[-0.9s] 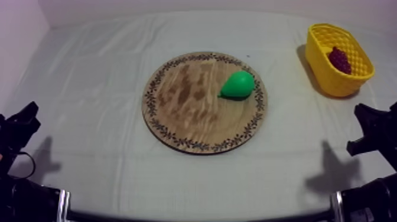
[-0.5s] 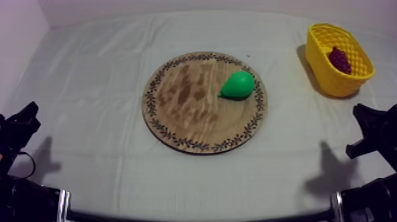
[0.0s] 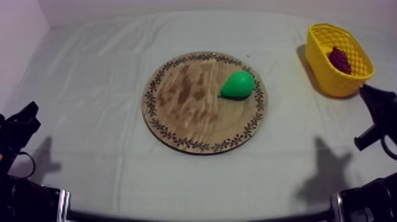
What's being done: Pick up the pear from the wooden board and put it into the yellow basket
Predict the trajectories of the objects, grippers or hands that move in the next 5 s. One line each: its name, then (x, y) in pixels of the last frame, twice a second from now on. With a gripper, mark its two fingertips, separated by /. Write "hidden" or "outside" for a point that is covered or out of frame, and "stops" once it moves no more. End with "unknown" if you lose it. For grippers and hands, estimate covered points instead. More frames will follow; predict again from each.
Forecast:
green pear: (238, 86) (238, 86) (238, 86) (238, 86) (238, 86) (238, 86) (238, 86) (238, 86) (238, 86) (236, 85) (268, 70)
robot's right gripper: (364, 91)/(364, 91) (362, 33)/(363, 33) outside outside (253, 21)/(254, 20) (248, 36)/(250, 26) (245, 54)/(251, 23) (247, 76)/(252, 45) (244, 92)/(248, 64) (240, 93)/(245, 73) (251, 54)/(259, 34)

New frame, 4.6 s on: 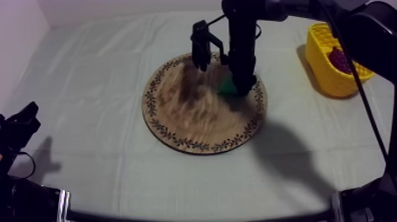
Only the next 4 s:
green pear: (236, 84) (276, 67) (316, 50) (356, 32) (339, 69) (333, 69) stops
robot's right gripper: (240, 92)/(244, 72) (259, 37)/(269, 18) (320, 3)/outside (342, 34)/(365, 33) (328, 52)/(354, 50) (338, 33)/(362, 30) (350, 51)/(369, 45) (355, 104)/(362, 100) (358, 107)/(359, 107)

